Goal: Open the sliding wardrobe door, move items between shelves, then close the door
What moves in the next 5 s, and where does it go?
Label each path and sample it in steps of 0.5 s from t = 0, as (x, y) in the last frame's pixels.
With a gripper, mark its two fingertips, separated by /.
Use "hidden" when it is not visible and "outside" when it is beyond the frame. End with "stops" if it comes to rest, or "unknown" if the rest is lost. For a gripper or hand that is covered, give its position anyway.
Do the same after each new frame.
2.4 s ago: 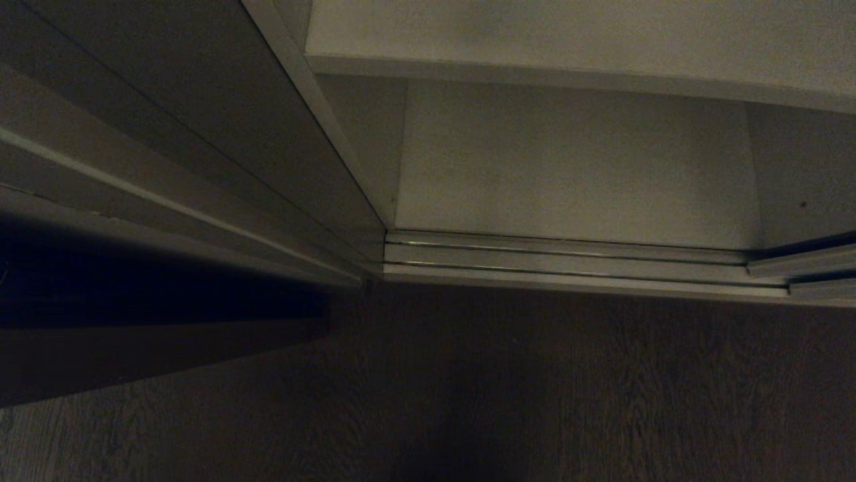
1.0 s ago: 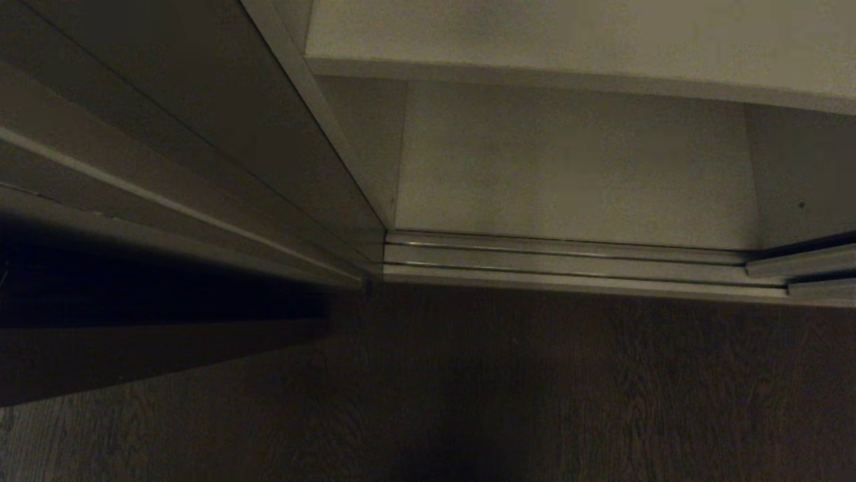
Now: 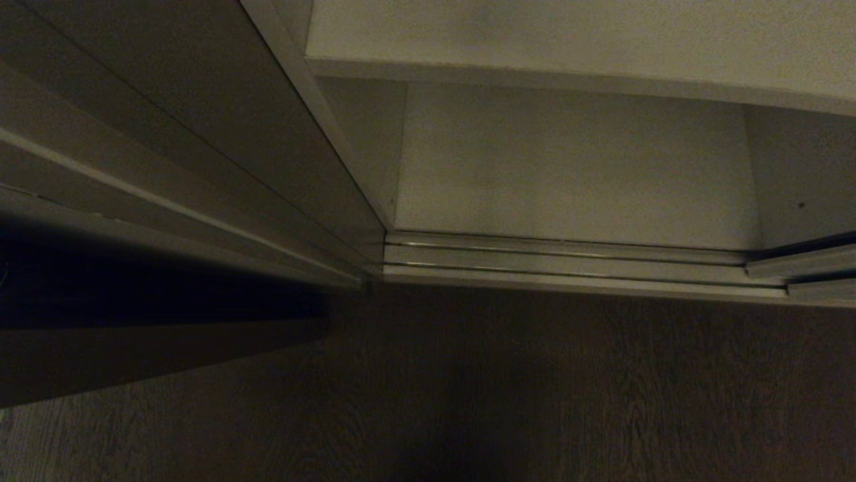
green plush toy with red shirt: hidden hidden hidden hidden hidden (848, 11) (792, 31) (738, 66) (698, 105) (685, 118) (672, 129)
pale green sliding wardrobe door: (829, 291) (829, 291) (829, 291) (829, 291) (829, 291) (827, 302) (824, 315) (821, 325) (818, 334) (817, 337) (815, 340)

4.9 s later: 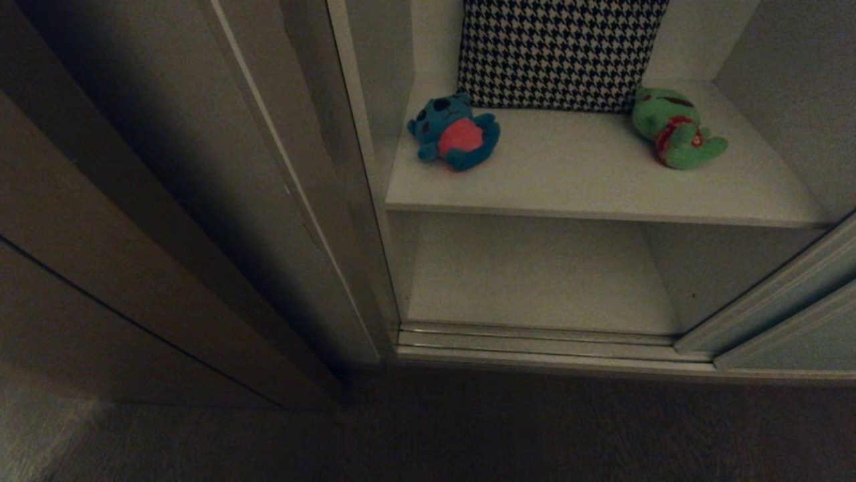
green plush toy with red shirt: (674, 129) (657, 130) (641, 131) (590, 132) (543, 133) (527, 133) stops
pale green sliding wardrobe door: (816, 340) (813, 340) (811, 340) (802, 331) (794, 315) (789, 305) stops

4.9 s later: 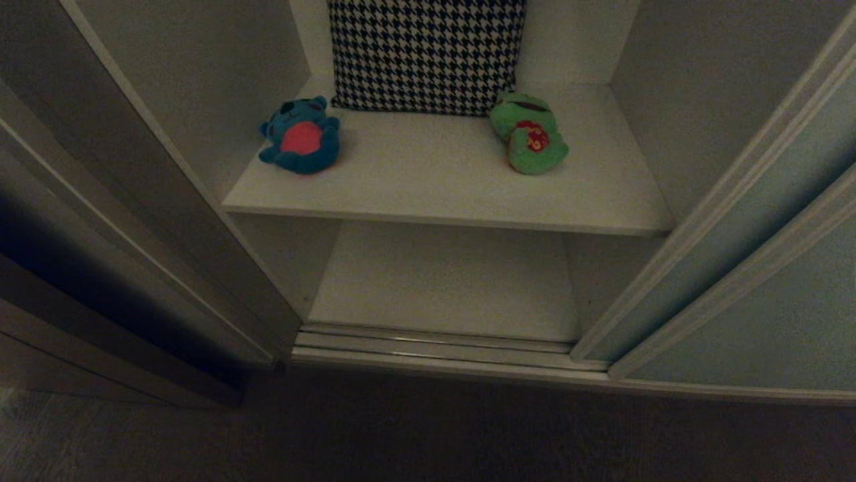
pale green sliding wardrobe door: (789, 305) (789, 305) (789, 305) (789, 305) (789, 305) (789, 305) (789, 305) (788, 303) (774, 276) (746, 230) (711, 203)
robot's right gripper: outside outside outside outside outside outside outside outside (805, 189)/(806, 189) (717, 182)/(718, 182) (743, 210)/(744, 210)

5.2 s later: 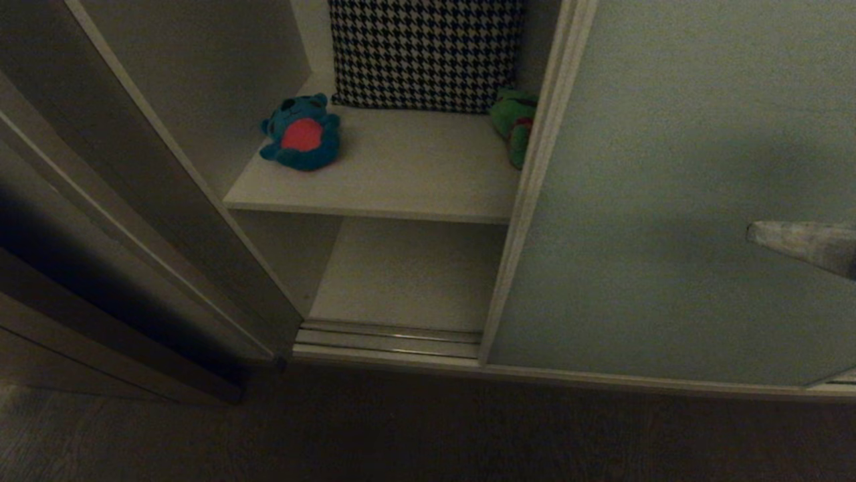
pale green sliding wardrobe door: (695, 197) (675, 193) (655, 189) (636, 186) (626, 185) (626, 185) (626, 185) (626, 185) (626, 185) (626, 185) (619, 184)
robot's right gripper: (756, 226)/(757, 226) (830, 264)/(831, 263) outside outside outside outside outside outside outside outside outside

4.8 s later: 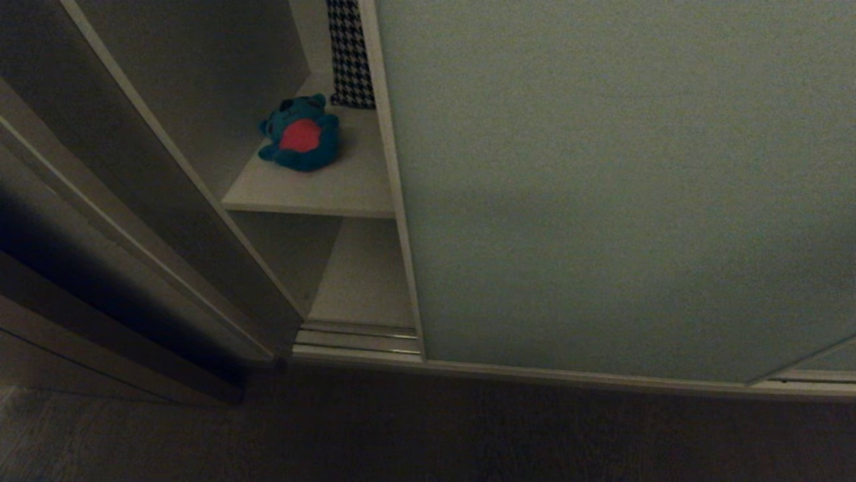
pale green sliding wardrobe door: (626, 185) (608, 182) (576, 175) (538, 169) (500, 163) (477, 162) (453, 161) (444, 161) stops
robot's right gripper: outside outside outside outside outside outside outside (840, 274)/(842, 274) outside outside outside

